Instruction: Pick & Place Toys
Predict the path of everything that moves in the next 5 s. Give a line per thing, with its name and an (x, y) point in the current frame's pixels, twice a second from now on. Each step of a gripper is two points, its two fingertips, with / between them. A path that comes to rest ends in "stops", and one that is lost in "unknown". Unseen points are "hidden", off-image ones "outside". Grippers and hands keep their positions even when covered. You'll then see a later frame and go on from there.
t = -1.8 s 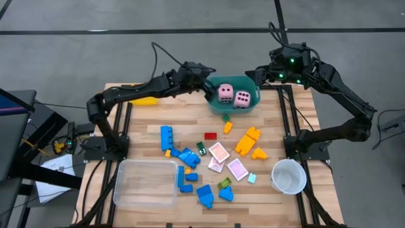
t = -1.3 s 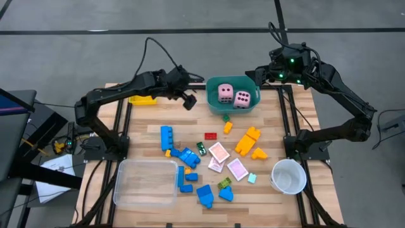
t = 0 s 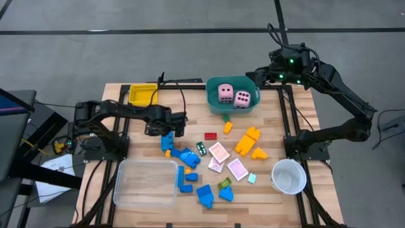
long blue toy block: (166, 138) (166, 138) (167, 138) (167, 138) (168, 138) (179, 130) stops
robot's left gripper: (160, 135)/(175, 135) (161, 137)/(176, 137) (162, 136)/(175, 135) (163, 138)/(173, 137) (164, 137)/(173, 136) (174, 123)/(179, 121) (177, 117)/(177, 117) (178, 116)/(182, 116) (188, 113)/(190, 128) (193, 117)/(186, 130) (190, 120)/(183, 132)

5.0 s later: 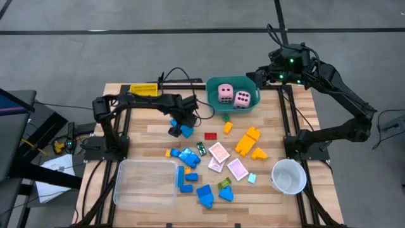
long blue toy block: (182, 128) (178, 130) (177, 130) (176, 129) (169, 123) (160, 137) (154, 158) (149, 180) (150, 185) (152, 182) (153, 180)
robot's left gripper: (190, 120)/(183, 132) (186, 124)/(179, 136) (183, 127)/(178, 135) (181, 127)/(180, 131) (176, 121)/(176, 125) (166, 136)/(166, 141) (155, 165)/(154, 171) (150, 185)/(150, 191) (154, 184)/(154, 190) stops

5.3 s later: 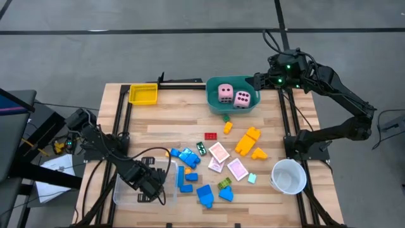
clear plastic container: (146, 183) (146, 183) (146, 183) (146, 183) (146, 183) (146, 183) (146, 183) (145, 183) (136, 189) (141, 192) (141, 192)
robot's left gripper: (152, 180)/(152, 186) (152, 179)/(151, 190) (154, 178)/(153, 190) (166, 157)/(167, 168) (182, 134)/(184, 145) (205, 126)/(206, 136) (202, 137)/(198, 150) (196, 152)/(190, 164) (196, 150)/(191, 162) (199, 146)/(194, 158) (197, 152)/(190, 164)

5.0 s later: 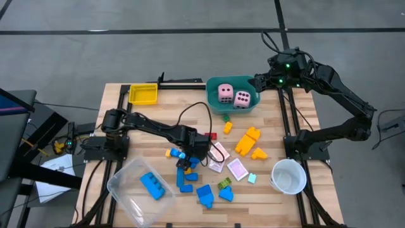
long blue toy block: (153, 186) (153, 186) (153, 186) (153, 186) (153, 185) (155, 183) (162, 176) (167, 170) (163, 173) (163, 175) (170, 167)
chunky blue toy block: (189, 158) (187, 160) (187, 155) (176, 158) (156, 179) (156, 192) (164, 187) (164, 173) (150, 174) (152, 177) (167, 160)
clear plastic container: (141, 192) (141, 192) (141, 192) (141, 192) (142, 191) (145, 189) (152, 183) (156, 178) (154, 179) (154, 178) (165, 167)
thin blue brick: (180, 176) (180, 176) (179, 176) (179, 176) (179, 176) (179, 176) (181, 174) (183, 171) (183, 171) (183, 169) (187, 157)
small orange block: (187, 170) (188, 172) (188, 174) (188, 174) (188, 174) (188, 174) (190, 172) (192, 170) (192, 170) (194, 169) (202, 158)
small blue block: (186, 188) (186, 188) (186, 188) (186, 188) (186, 188) (187, 189) (191, 187) (196, 185) stops
robot's left gripper: (197, 152)/(190, 164) (194, 156)/(187, 167) (192, 150)/(187, 160) (183, 145)/(179, 157) (150, 186)/(141, 199) (151, 199)/(143, 210) (166, 187)/(164, 199) (160, 171)/(164, 181) (140, 169)/(151, 174) (152, 182)/(163, 183) (168, 163)/(178, 159)
robot's right gripper: (248, 80)/(261, 76) (248, 81)/(261, 76) (249, 82)/(261, 77) (248, 82)/(261, 77) (243, 83)/(256, 78) (242, 84)/(254, 79) stops

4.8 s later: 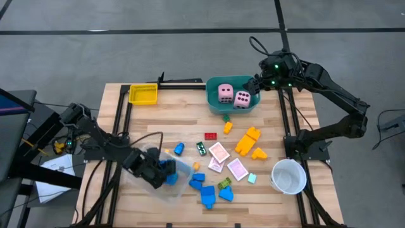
long blue toy block: (165, 174) (172, 160) (172, 154) (170, 153) (164, 159) (156, 170) (154, 174) (157, 174) (157, 177) stops
chunky blue toy block: (162, 169) (166, 150) (165, 139) (155, 142) (146, 161) (140, 180) (146, 181) (168, 182) (166, 181) (168, 173) (170, 173)
clear plastic container: (158, 174) (166, 160) (166, 155) (165, 152) (159, 158) (150, 169) (148, 174) (151, 175) stops
thin blue brick: (184, 167) (190, 149) (193, 145) stops
small yellow block: (167, 152) hidden hidden (172, 139) stops
small orange block: (196, 166) (204, 158) stops
robot's left gripper: (162, 171)/(173, 170) (171, 151)/(181, 146) (161, 137)/(172, 138) (159, 138)/(159, 151) (150, 153)/(147, 166) (142, 177)/(136, 190) (153, 172)/(148, 186) (172, 177)/(167, 190) (172, 174)/(168, 188) (168, 166)/(166, 180) (167, 163)/(166, 179)

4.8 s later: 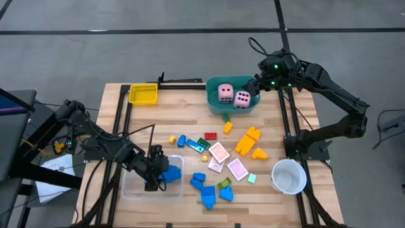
small rounded blue block: (182, 141) (182, 141) (182, 141) (182, 141) (182, 141) (182, 141) (182, 141) (182, 141) (184, 138) (187, 132) (167, 147)
robot's left gripper: (167, 163)/(166, 179) (167, 156)/(166, 172) (165, 115)/(172, 129) (182, 106)/(189, 117) (176, 114)/(186, 121) (180, 129)/(189, 136) (175, 136)/(185, 143) (178, 140)/(186, 146) (182, 140)/(185, 143) (192, 128)/(193, 133) (169, 144)/(168, 150)

